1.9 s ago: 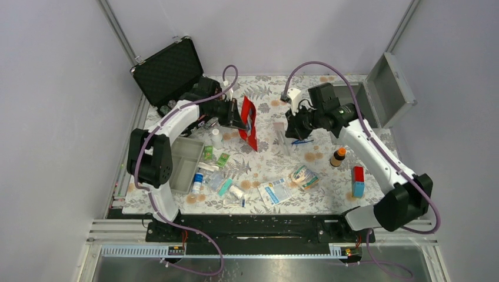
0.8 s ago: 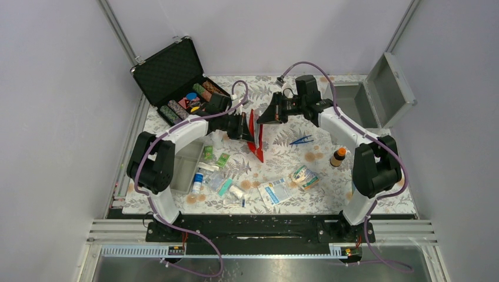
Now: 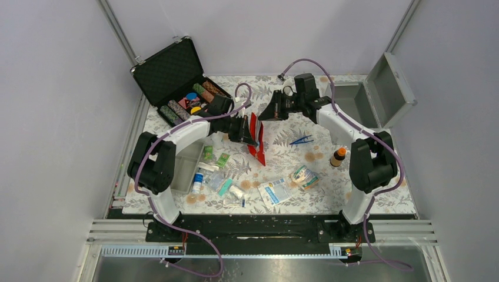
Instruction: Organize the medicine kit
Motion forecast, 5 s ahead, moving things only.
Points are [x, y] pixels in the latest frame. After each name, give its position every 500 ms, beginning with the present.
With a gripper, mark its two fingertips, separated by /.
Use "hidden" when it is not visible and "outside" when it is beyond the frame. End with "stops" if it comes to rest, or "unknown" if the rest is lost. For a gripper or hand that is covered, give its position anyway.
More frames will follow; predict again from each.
red first aid pouch: [257, 139] [257, 140] [256, 140] [256, 140] [255, 148] [251, 149] [256, 152] [258, 161] [257, 163] stops
slim clear plastic packet: [257, 136] [259, 130] [260, 129] [258, 139] [259, 142] [254, 146] [259, 150] hidden hidden hidden hidden
robot's left gripper: [255, 144]/[255, 144] [255, 145]/[255, 145] [255, 145]/[255, 145] [255, 145]/[255, 145] [259, 146]/[259, 146] [255, 147]/[255, 148] [253, 153]/[254, 154] [248, 167]/[248, 167] [248, 166]/[248, 166] stops
robot's right gripper: [259, 118]/[259, 118] [260, 113]/[260, 113] [262, 124]/[262, 124] [259, 132]/[259, 132] [256, 140]/[256, 140] [261, 137]/[267, 138] [290, 146]/[295, 141] [298, 145]/[299, 137] [299, 143]/[298, 137] [297, 139]/[297, 136] [300, 137]/[300, 133]

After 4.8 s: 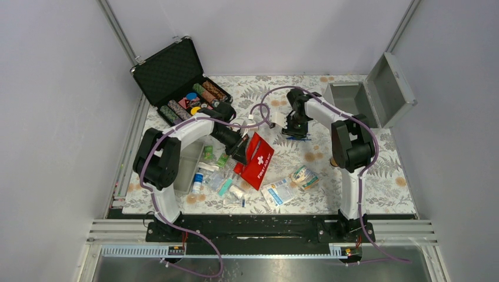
red first aid pouch: [255, 160] [253, 160] [244, 145] [241, 137] [238, 132] [236, 132] [240, 136] [247, 142] [253, 148] stops
blue tweezers: [299, 138] [299, 138] [299, 138] [299, 138] hidden hidden [290, 143] [270, 129] [252, 118] [252, 129] [256, 136]
robot's left gripper: [247, 164]/[247, 164] [245, 163]/[245, 163] [239, 148]/[240, 148] [239, 138]/[239, 138] [236, 135]/[236, 135] [234, 135]/[234, 135] [234, 133]/[234, 133] [239, 136]/[239, 136] [251, 152]/[251, 152] stops
robot's right gripper: [299, 139]/[299, 136] [301, 135]/[301, 131] [305, 136]/[305, 132] [307, 140]/[306, 135] [302, 143]/[301, 138] [302, 148]/[302, 148] [293, 143]/[293, 143] [278, 135]/[278, 135] [251, 122]/[251, 122] [252, 131]/[252, 131] [257, 139]/[257, 139]

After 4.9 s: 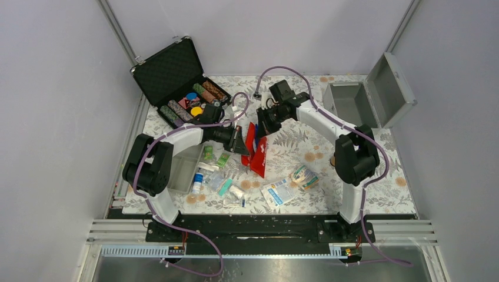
red first aid pouch: [255, 151] [253, 153] [253, 157] [253, 163] [250, 166] [256, 173] [260, 174] [262, 162] [259, 138] [252, 116] [251, 105]
blue tweezers: [257, 135] [255, 143] [255, 149] [257, 153] [255, 159] [265, 163] hidden hidden [264, 132] [259, 121] [260, 111]
slim clear plastic packet: hidden hidden hidden hidden hidden hidden hidden [266, 153] [261, 137] [255, 118] [253, 107]
robot's left gripper: [250, 154]/[250, 154] [249, 156]/[249, 157] [245, 153]/[246, 154] [246, 163]/[246, 164] [245, 167]/[245, 167] [249, 172]/[249, 173] [253, 174]/[253, 175] [245, 139]/[249, 150] [230, 128]/[236, 138] [231, 143]/[233, 157] [236, 120]/[241, 134]
robot's right gripper: [257, 138]/[257, 138] [251, 145]/[258, 145] [262, 131]/[268, 129] [262, 141]/[270, 132] [263, 146]/[269, 140] [273, 154]/[273, 141] [273, 156]/[272, 150] [274, 149]/[274, 149] [274, 130]/[274, 130] [270, 108]/[270, 108] [272, 97]/[272, 97]

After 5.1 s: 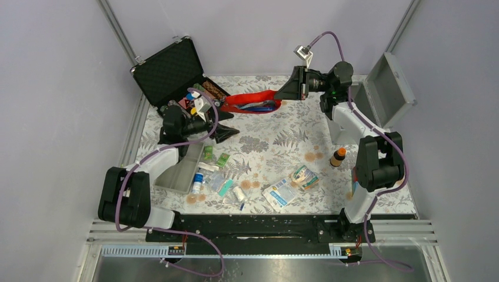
red first aid pouch: [251, 102] [261, 105] [263, 108] [264, 110] [264, 110] [260, 115] [255, 122] [253, 132] [252, 142] stops
slim clear plastic packet: [253, 105] [260, 104] [262, 105] [264, 108] [264, 108] hidden hidden hidden hidden hidden hidden
robot's left gripper: [235, 116]/[240, 130] [230, 113]/[237, 127] [240, 114]/[246, 128] [251, 113]/[255, 125] [255, 113]/[257, 125] [253, 122]/[253, 124] [245, 132]/[245, 132] [241, 142]/[241, 142] [242, 145]/[242, 145] [244, 147]/[244, 147] [246, 148]/[246, 148]
robot's right gripper: [273, 97]/[273, 97] [273, 98]/[273, 98] [273, 100]/[273, 100] [274, 101]/[274, 101] [275, 102]/[275, 102] [280, 97]/[280, 97] [286, 112]/[292, 109] [261, 128]/[267, 125] [250, 130]/[254, 130] [248, 129]/[250, 130] [245, 129]/[247, 130]

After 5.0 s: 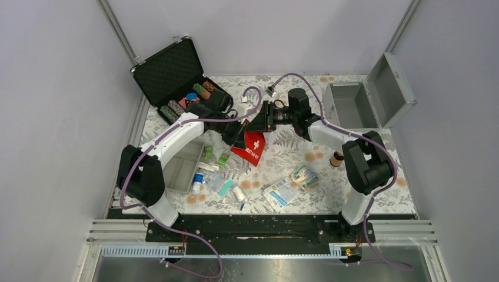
red first aid pouch: [249, 144] [252, 146] [254, 148] [251, 150] [249, 150] [254, 147] [259, 135] [261, 127] [259, 129] [259, 134] [255, 132]
robot's left gripper: [246, 148]/[246, 148] [242, 144]/[245, 146] [250, 141]/[251, 142] [246, 144]/[246, 145] [242, 144]/[242, 144] [247, 139]/[247, 140] [255, 135]/[258, 138] [255, 130]/[262, 133] [253, 126]/[261, 129] [259, 128]/[260, 128] [251, 128]/[251, 128]
robot's right gripper: [245, 129]/[247, 130] [248, 132]/[248, 132] [248, 133]/[248, 133] [249, 142]/[249, 142] [245, 140]/[245, 140] [252, 134]/[252, 134] [259, 123]/[259, 123] [258, 118]/[258, 118] [258, 118]/[258, 118] [258, 120]/[258, 120] [253, 122]/[253, 122]

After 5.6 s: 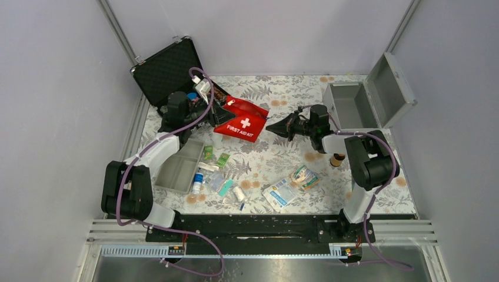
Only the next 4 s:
red first aid pouch: [242, 119] [248, 133] [252, 147] [253, 149] [254, 150] [256, 149] stops
robot's left gripper: [236, 115]/[237, 115] [245, 132]/[246, 133] [250, 142]/[250, 142] [251, 143]/[251, 143] [252, 144]/[253, 145] [255, 142]/[255, 142] [256, 136]/[257, 137] stops
robot's right gripper: [266, 128]/[266, 128] [267, 116]/[270, 116] [259, 134]/[260, 134] [257, 133]/[259, 133] [253, 134]/[255, 134] [256, 140]/[256, 140] [255, 139]/[255, 139] [251, 140]/[251, 140] [256, 132]/[256, 132]

